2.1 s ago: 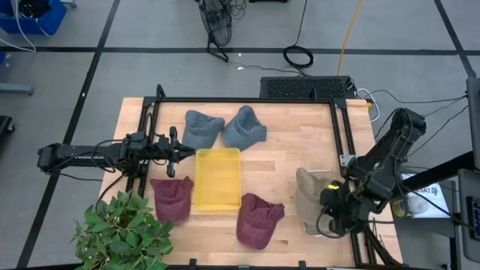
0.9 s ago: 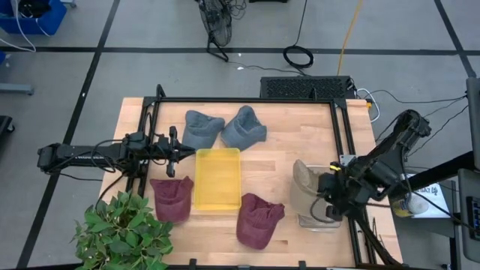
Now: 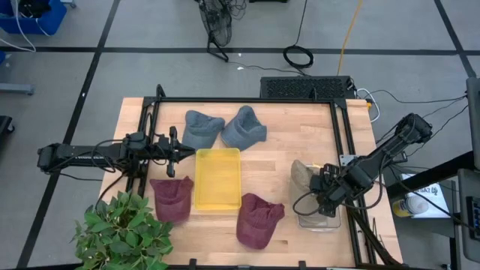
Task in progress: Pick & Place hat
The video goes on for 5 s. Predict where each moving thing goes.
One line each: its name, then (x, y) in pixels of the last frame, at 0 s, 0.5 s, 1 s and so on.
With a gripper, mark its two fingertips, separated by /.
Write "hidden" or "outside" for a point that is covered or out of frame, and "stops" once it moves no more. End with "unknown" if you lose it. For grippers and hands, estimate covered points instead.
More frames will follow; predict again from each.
robot's left gripper: (196, 150)/(196, 152) (196, 150)/(196, 152) (196, 150)/(196, 152) (196, 150)/(196, 152) (196, 150)/(196, 152) (196, 149)/(196, 152) (196, 149)/(196, 152) (196, 149)/(196, 151) (196, 149)/(196, 151) (195, 139)/(195, 141) (196, 141)/(196, 143)
robot's right gripper: (318, 196)/(319, 187) (322, 192)/(322, 192) (326, 198)/(326, 198) (323, 197)/(323, 197) (325, 200)/(325, 200) (326, 208)/(325, 202) (327, 209)/(324, 200) (320, 178)/(318, 171) (323, 156)/(323, 156) (314, 155)/(314, 155) (310, 160)/(310, 160)

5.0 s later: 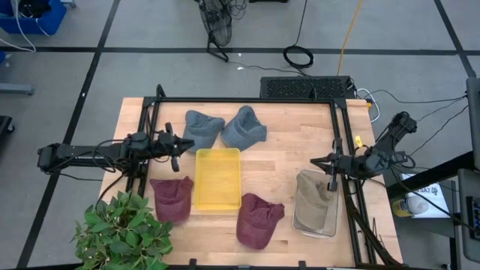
maroon cap: (173, 199) (173, 199) (173, 199) (173, 199) (173, 199) (173, 199) (173, 199) (171, 197) (184, 177) (213, 168) (218, 169)
robot's left gripper: (196, 141)/(196, 143) (196, 144)/(196, 146) (193, 142)/(193, 144) (190, 161)/(191, 163) (174, 181)/(177, 190) (169, 191)/(171, 204) (171, 192)/(172, 204) (170, 199)/(170, 200) (179, 184)/(179, 184) (214, 171)/(214, 172) (216, 178)/(216, 179)
robot's right gripper: (310, 160)/(310, 160) (301, 163)/(301, 163) (298, 150)/(298, 150) stops

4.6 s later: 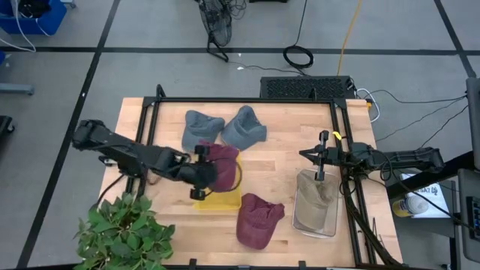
maroon cap: (219, 167) (218, 170) (218, 173) stops
robot's left gripper: (216, 172)/(216, 172) (217, 178)/(216, 178) (218, 177)/(217, 178) (218, 175)/(217, 182) (236, 170)/(235, 184) (251, 181)/(250, 187) (253, 186)/(253, 186) (255, 182)/(255, 183) (264, 209)/(264, 211) (266, 213)/(261, 226) (260, 213)/(253, 228)

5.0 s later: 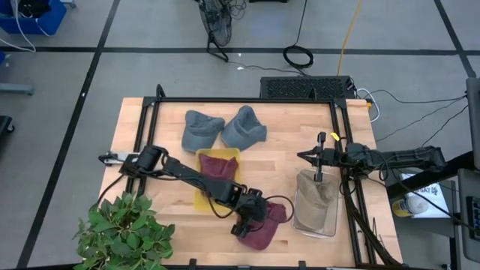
maroon cap: (259, 222) (264, 217) (267, 212) (252, 188) (232, 166) (220, 173) (221, 177) (221, 179) (218, 179) stops
robot's left gripper: (260, 213)/(253, 228) (258, 213)/(255, 220) (258, 216)/(258, 216) (244, 176)/(244, 176) (226, 172)/(226, 172) (216, 178)/(216, 178) (217, 183)/(217, 183) (217, 184)/(217, 186) (217, 173)/(217, 181) (209, 153)/(209, 154) (201, 145)/(201, 145)

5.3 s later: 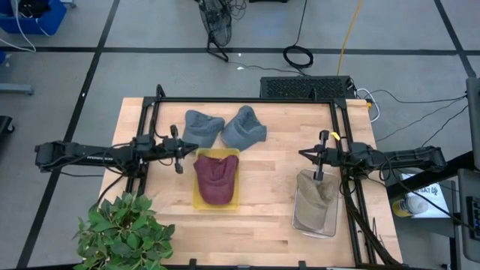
robot's right gripper: (298, 151)/(298, 151) (300, 144)/(300, 144) (305, 155)/(305, 155) (308, 158)/(308, 158) (304, 134)/(304, 134) (264, 107)/(264, 107) (234, 111)/(234, 110) (238, 122)/(242, 115) (239, 129)/(243, 122) stops

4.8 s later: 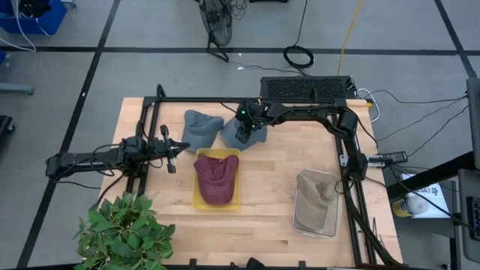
blue-gray cap: (243, 130) (238, 128) (232, 125) (225, 139) (215, 177) stops
robot's right gripper: (239, 131)/(244, 124) (242, 129)/(242, 128) (240, 119)/(240, 119) (228, 144)/(228, 144) (219, 178)/(219, 178) (224, 183)/(224, 183) (224, 184)/(224, 184) (223, 187)/(221, 181) (226, 178)/(224, 169) (271, 159)/(271, 158) (297, 155)/(297, 155)

